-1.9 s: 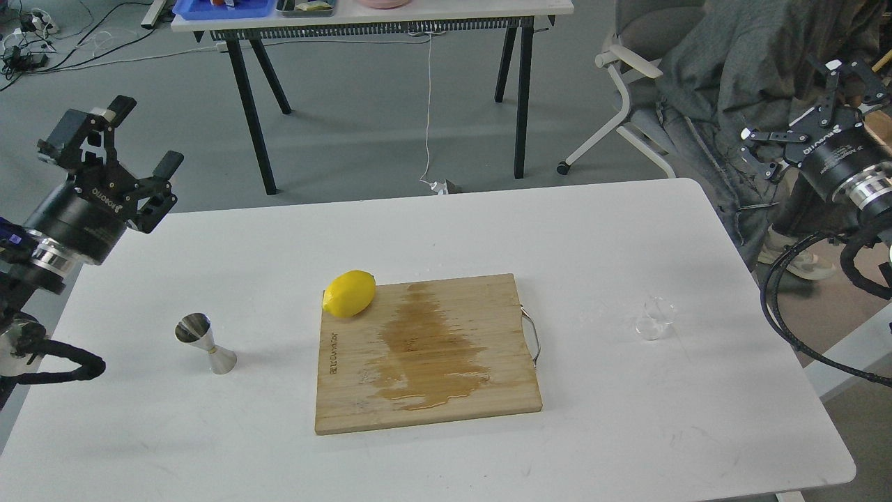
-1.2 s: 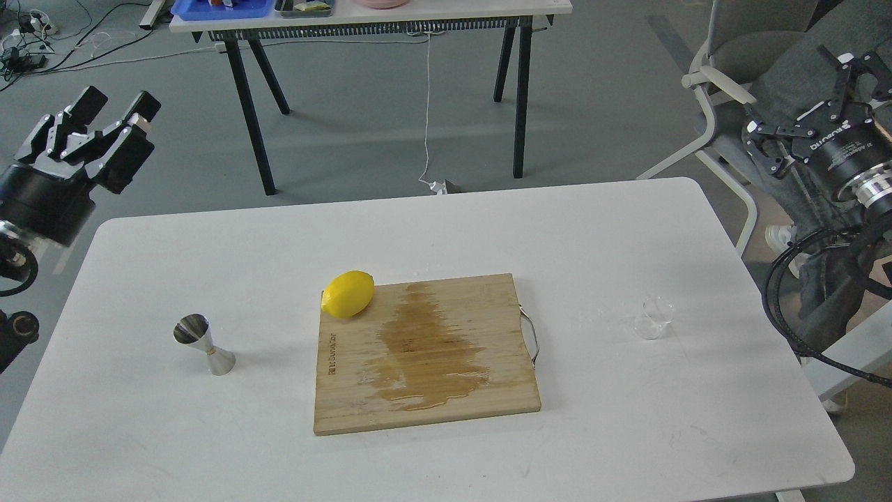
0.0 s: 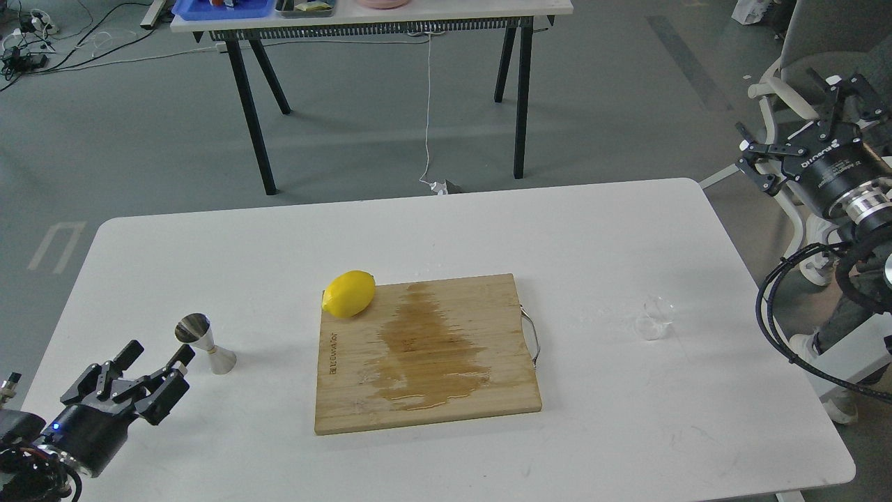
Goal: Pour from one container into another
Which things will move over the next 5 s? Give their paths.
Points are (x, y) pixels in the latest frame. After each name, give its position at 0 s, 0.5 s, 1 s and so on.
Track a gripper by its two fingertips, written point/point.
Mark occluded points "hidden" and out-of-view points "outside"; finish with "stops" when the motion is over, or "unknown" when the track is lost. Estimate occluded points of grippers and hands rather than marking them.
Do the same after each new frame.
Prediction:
steel jigger: (206, 343) (206, 343) (206, 343) (206, 343) (200, 313) (241, 145) (428, 244) (436, 283) (417, 299) (412, 308) (415, 318)
robot's left gripper: (183, 359)/(133, 355) (208, 376)/(160, 375) (226, 363)/(180, 363) (225, 346)/(196, 348) (215, 328)/(211, 328) (239, 124)/(234, 123) (475, 253)/(471, 249) (452, 297)/(447, 293) (433, 308)/(419, 298) (434, 311)/(417, 298) (437, 318)/(415, 301)
robot's right gripper: (797, 85)/(734, 133) (798, 85)/(735, 133) (801, 86)/(737, 133) (801, 83)/(737, 131) (802, 87)/(739, 135) (812, 74)/(746, 121) (815, 68)/(749, 116) (806, 57)/(739, 106) (806, 62)/(740, 110) stops

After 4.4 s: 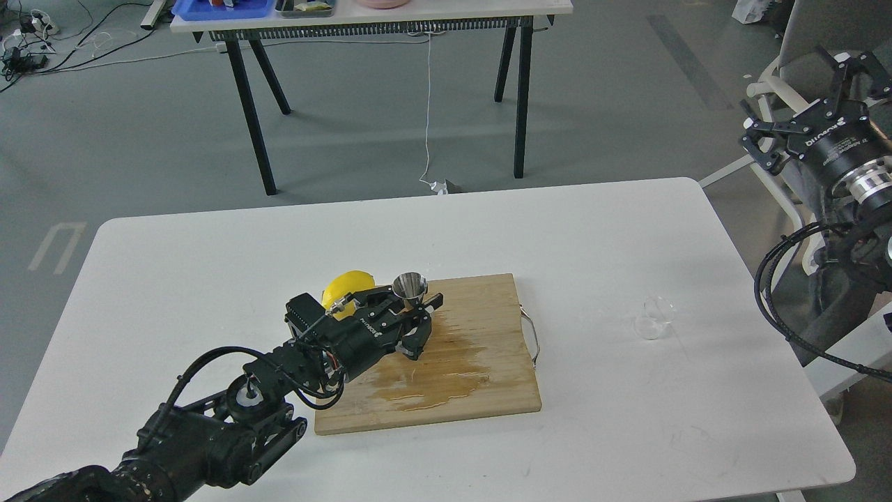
steel jigger: (411, 305) (414, 315) (417, 323) stops
robot's left gripper: (433, 310)/(419, 299) (436, 317)/(416, 302) (442, 328)/(405, 299) (440, 344)/(402, 315) (439, 351)/(401, 323) (421, 349)/(383, 321) (378, 351)/(340, 323) (213, 222)/(179, 228) (140, 133)/(176, 188) (168, 141)/(205, 193) (167, 168)/(200, 218)
robot's right gripper: (805, 63)/(739, 111) (804, 67)/(738, 115) (804, 68)/(738, 115) (804, 71)/(738, 118) (804, 70)/(738, 117) (802, 71)/(736, 118) (801, 79)/(736, 125) (767, 92)/(705, 135) (761, 77)/(691, 107) (802, 156)/(739, 169) (781, 269)/(729, 295)

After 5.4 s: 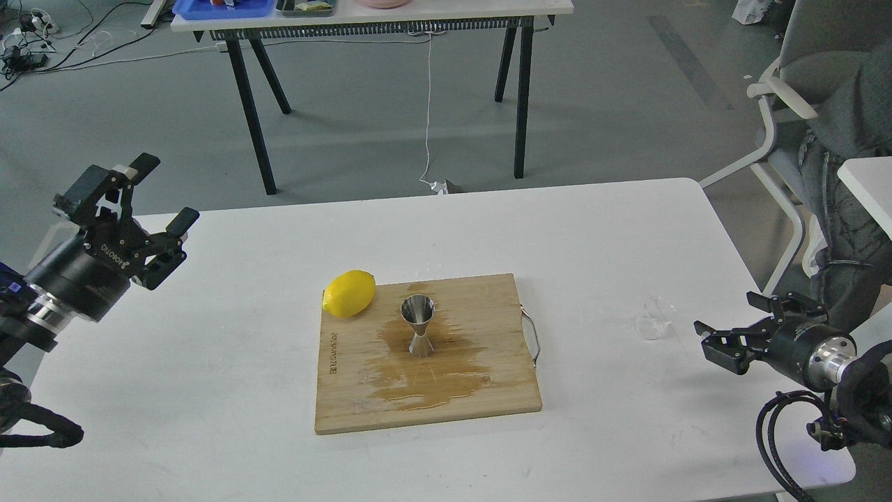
small clear glass cup: (655, 319) (655, 319) (655, 319) (655, 319) (655, 319) (654, 320) (651, 321) (649, 319) (620, 287) (573, 237) (506, 231)
robot's left gripper: (164, 179)/(196, 228) (165, 186)/(196, 235) (163, 193)/(193, 242) (161, 196)/(191, 244) (162, 201)/(191, 249) (162, 205)/(190, 253) (158, 207)/(186, 254) (154, 208)/(182, 256) (153, 211)/(181, 258) (161, 216)/(188, 263) (172, 216)/(200, 263)
robot's right gripper: (740, 307)/(693, 333) (731, 325)/(684, 350) (699, 329)/(655, 353) (677, 326)/(634, 350) (673, 321)/(630, 343) (663, 317)/(626, 335) (650, 324)/(623, 338) (647, 324)/(626, 334) (636, 316)/(619, 326) (577, 224)/(563, 243) (497, 222)/(492, 245)

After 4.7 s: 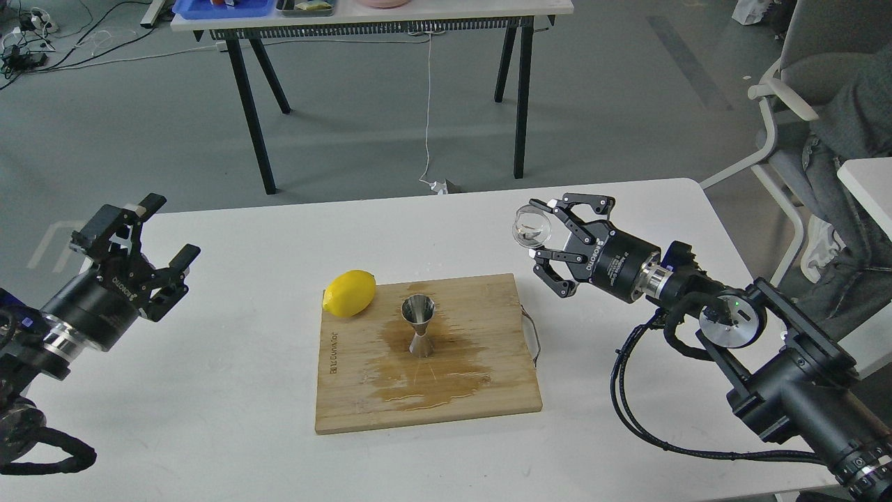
small clear glass cup: (532, 226) (481, 236) (453, 245) (441, 262) (434, 265) (431, 269) (428, 273) (420, 272) (413, 267) (408, 262) (401, 256)
robot's right gripper: (532, 216)/(522, 239) (472, 222)/(471, 245) (437, 234)/(444, 254) (429, 252)/(441, 268) (423, 251)/(438, 264) (413, 261)/(429, 272) (413, 265)/(429, 274) (404, 261)/(421, 268) (395, 255)/(412, 262) (392, 251)/(409, 257) (382, 243)/(399, 248)

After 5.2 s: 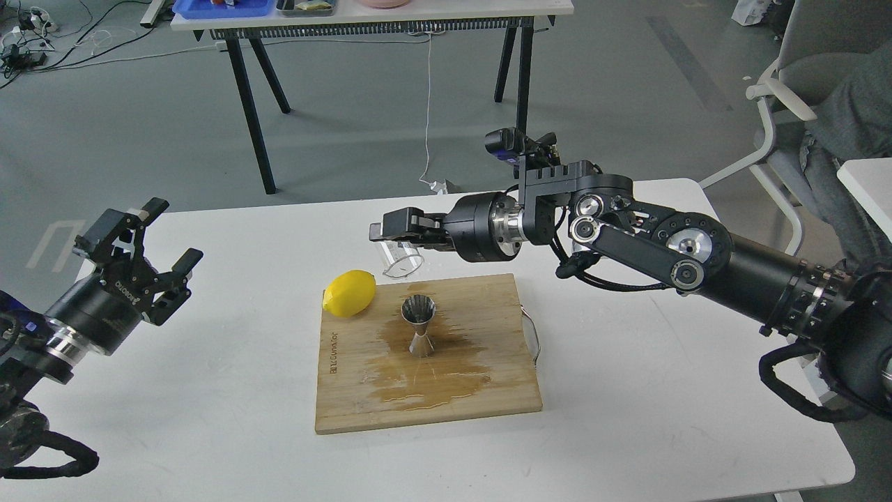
small clear glass cup: (399, 254) (410, 265) (410, 221) (591, 146) (675, 224) (665, 295) (669, 313) (664, 319) stops
robot's right gripper: (381, 243)/(398, 248) (391, 253)/(408, 257) (401, 209)/(412, 224) (568, 146)/(550, 159) (669, 251)/(650, 252) (653, 304)/(635, 304) (665, 325)/(643, 324) (671, 325)/(632, 324) (678, 324)/(628, 323) (682, 294)/(631, 295) (673, 184)/(619, 214)

